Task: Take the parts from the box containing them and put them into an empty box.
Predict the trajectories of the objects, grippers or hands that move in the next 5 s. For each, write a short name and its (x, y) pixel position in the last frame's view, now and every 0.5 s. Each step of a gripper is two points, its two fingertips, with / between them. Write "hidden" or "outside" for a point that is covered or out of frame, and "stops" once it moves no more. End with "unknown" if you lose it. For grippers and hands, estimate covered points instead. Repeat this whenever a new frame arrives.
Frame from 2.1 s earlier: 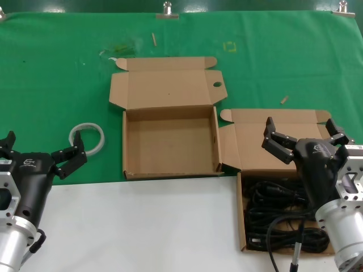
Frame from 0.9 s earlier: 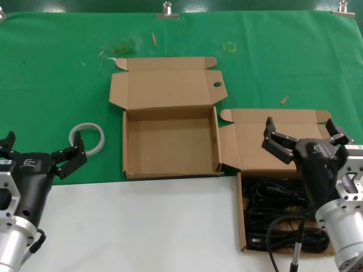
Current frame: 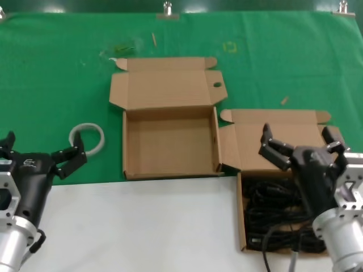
robot's right gripper: (267, 126)/(324, 130) (254, 151)/(310, 158) (270, 193)/(328, 197) (275, 190)/(325, 208) (256, 186)/(295, 216) (266, 210)/(306, 242) (286, 210)/(323, 245) (289, 201)/(322, 236) (287, 200)/(319, 233) (282, 195)/(313, 227) (289, 193)/(321, 225)

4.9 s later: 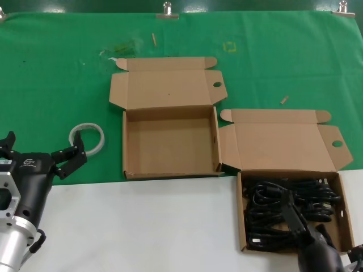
bundled black power cord: (289, 214) (289, 211) (289, 206) (290, 206) (292, 197) (285, 164) (227, 121) (214, 112) (221, 108) (208, 107) (186, 111)
robot's right gripper: (289, 193)/(320, 226) (290, 191)/(320, 220) (294, 191)/(313, 210) (301, 196)/(312, 206) (304, 188)/(313, 194) (294, 153)/(303, 157) (239, 111)/(246, 114) (222, 99)/(229, 101) (227, 96)/(234, 97) (214, 94)/(221, 95) (190, 99)/(196, 99)

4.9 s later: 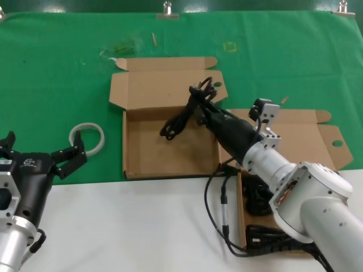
bundled black power cord: (189, 110) (179, 112) (179, 113) (175, 134) (173, 148) (172, 151) stops
robot's right gripper: (194, 98)/(200, 98) (185, 99)/(191, 100) (185, 100)/(196, 101) (169, 118)/(192, 120) (141, 131)/(178, 138) (158, 116)/(200, 130) (188, 115)/(231, 131) (190, 115)/(232, 131) stops

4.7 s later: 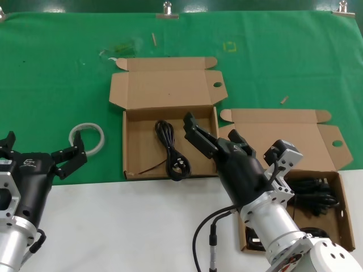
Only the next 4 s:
robot's right gripper: (190, 115)/(232, 131) (196, 114)/(240, 129) (212, 113)/(258, 126) (228, 114)/(277, 124) (244, 115)/(296, 122) (260, 119)/(315, 122) (268, 120)/(324, 123) stops

